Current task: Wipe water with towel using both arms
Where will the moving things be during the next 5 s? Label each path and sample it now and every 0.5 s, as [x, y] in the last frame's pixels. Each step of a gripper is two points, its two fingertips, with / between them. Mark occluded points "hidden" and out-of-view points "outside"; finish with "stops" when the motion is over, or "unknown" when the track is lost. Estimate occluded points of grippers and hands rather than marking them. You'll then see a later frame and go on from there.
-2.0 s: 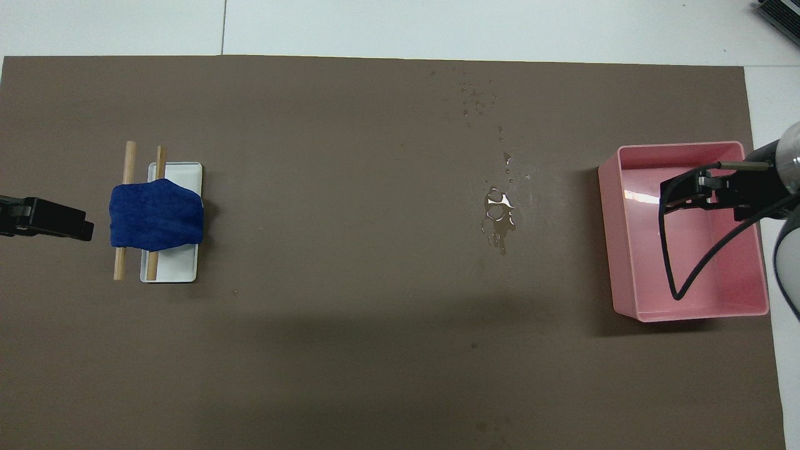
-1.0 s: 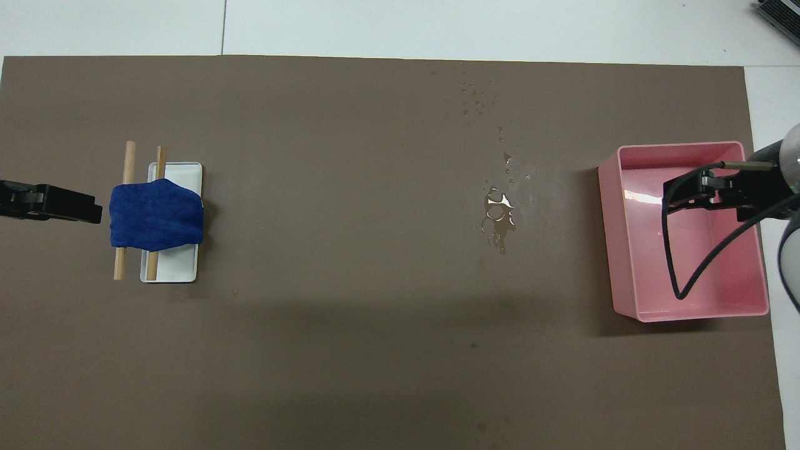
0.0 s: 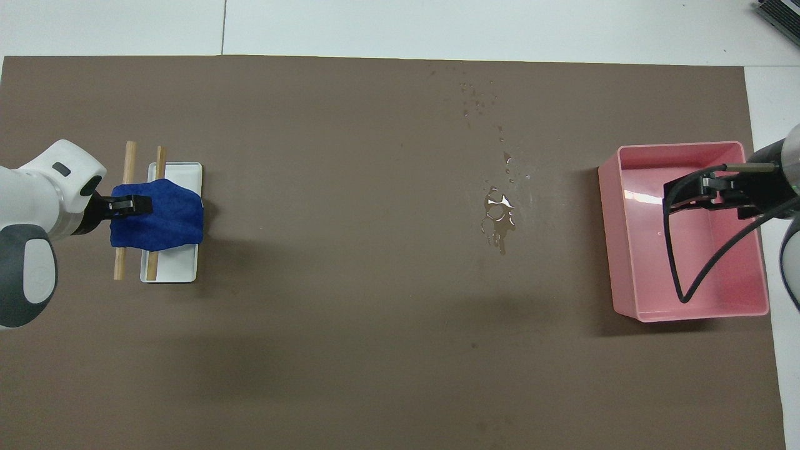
blue towel: [156, 215] [156, 215] [156, 215] [154, 214] [147, 213] [175, 211] [270, 213] [355, 196] [405, 202] [429, 196] [433, 193]
robot's left gripper: [143, 207]/[97, 213] [145, 204]/[100, 209] [142, 206]/[107, 210] [125, 205]/[110, 206] [114, 204]/[106, 205] [126, 190]/[118, 194] [241, 193]/[238, 202] [319, 178]/[320, 187] [371, 182]/[373, 191] [398, 181]/[400, 190] [414, 194]/[416, 204]
robot's right gripper: [738, 211]/[668, 207] [738, 211]/[668, 207] [738, 211]/[668, 207] [738, 211]/[668, 207] [740, 211]/[669, 207] [732, 213]/[662, 207] [672, 225]/[607, 200] [562, 231]/[520, 177] [473, 220]/[458, 153] [453, 231]/[442, 170] [443, 199]/[440, 179]

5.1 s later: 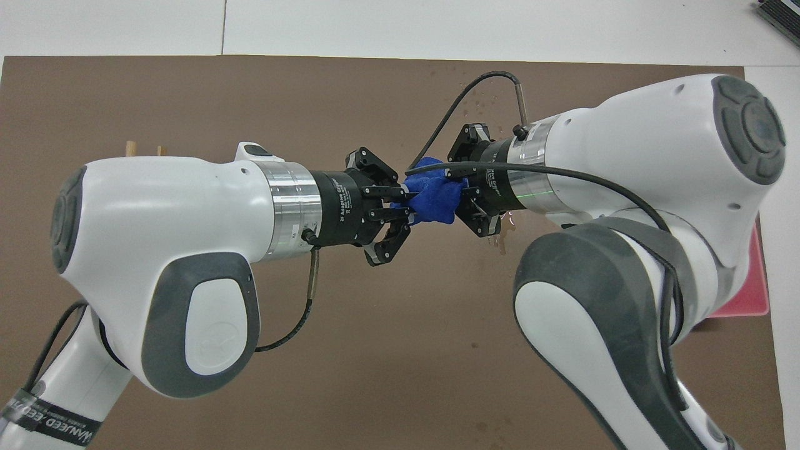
blue towel: [434, 193] [440, 189] [483, 180] [503, 179] [503, 199] [506, 233] [513, 264] [567, 263] [651, 242] [678, 247] [678, 255]
robot's left gripper: [415, 196]/[417, 205] [416, 196]/[419, 209] [378, 162]/[372, 225] [300, 169]/[257, 210] [219, 209]/[156, 209] [134, 205]/[66, 206] [110, 198]/[40, 200] [104, 221]/[34, 222] stops
robot's right gripper: [442, 194]/[440, 183] [454, 186]/[452, 178] [503, 168]/[499, 162] [509, 167]/[505, 162] [514, 197]/[510, 193] [519, 242]/[516, 238] [526, 278]/[522, 274] [568, 261]/[563, 256] [675, 236]/[670, 232] [726, 250]/[721, 246] [689, 249]/[685, 246]

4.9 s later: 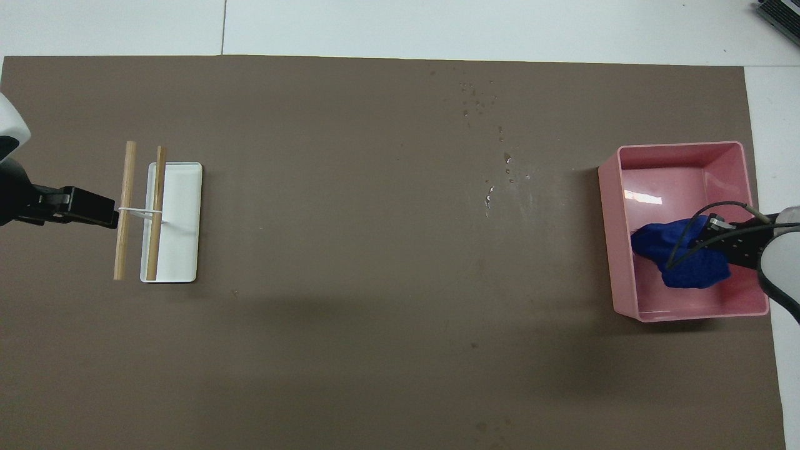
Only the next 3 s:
blue towel: [681, 252] [667, 262] stops
robot's right gripper: [696, 248]/[691, 245] [695, 258]/[678, 243] [744, 257]/[702, 230] [760, 238]/[697, 223] [731, 211]/[661, 205] [749, 213]/[677, 206] [749, 219]/[677, 211]

